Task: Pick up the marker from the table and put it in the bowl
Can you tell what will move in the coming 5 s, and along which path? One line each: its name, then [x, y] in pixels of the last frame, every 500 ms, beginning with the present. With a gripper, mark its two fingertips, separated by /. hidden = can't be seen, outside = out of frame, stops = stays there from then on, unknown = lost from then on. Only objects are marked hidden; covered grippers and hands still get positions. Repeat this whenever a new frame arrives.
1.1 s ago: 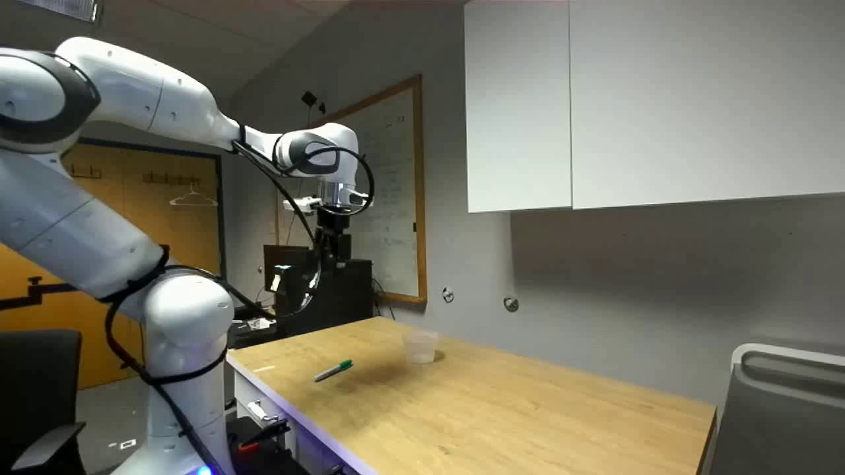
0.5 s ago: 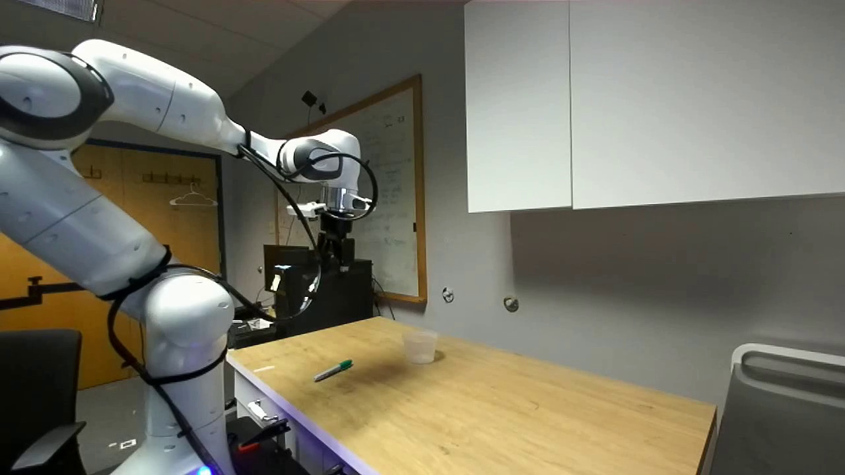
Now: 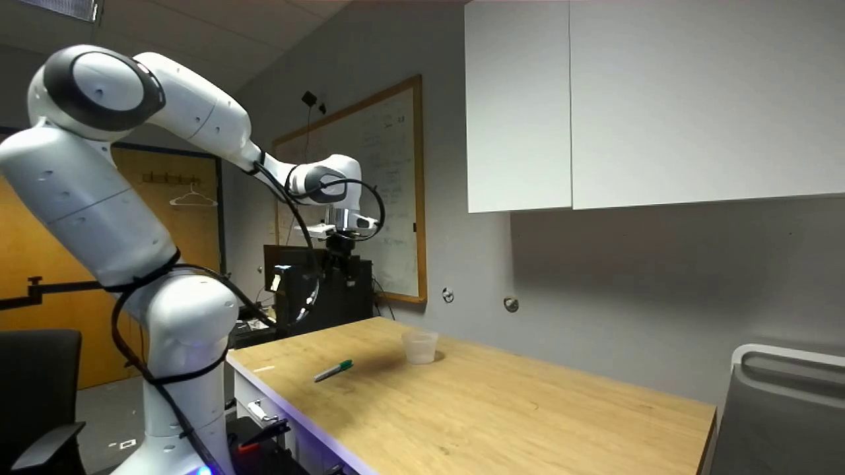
green-capped marker: [334, 371] [334, 371] [334, 371] [334, 371] [334, 371] [335, 370] [335, 362] [339, 329] [357, 292] [387, 279] [409, 285]
gripper: [349, 293]/[330, 287] [346, 315]/[327, 308] [346, 340]/[325, 333] [348, 358]/[327, 349] [349, 372]/[329, 363] [345, 375]/[337, 371] [342, 365]/[337, 363] [346, 326]/[341, 325] [365, 287]/[360, 287] [398, 270]/[394, 270] [418, 279]/[414, 279]

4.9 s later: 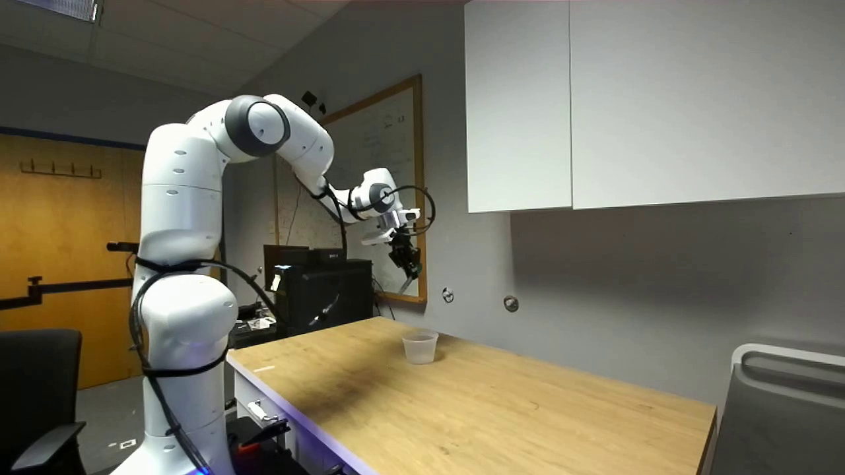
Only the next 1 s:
green-capped marker: [408, 281] [418, 307] [424, 320]
gripper: [416, 276]/[412, 276] [428, 303]/[424, 303] [433, 316]/[429, 315]

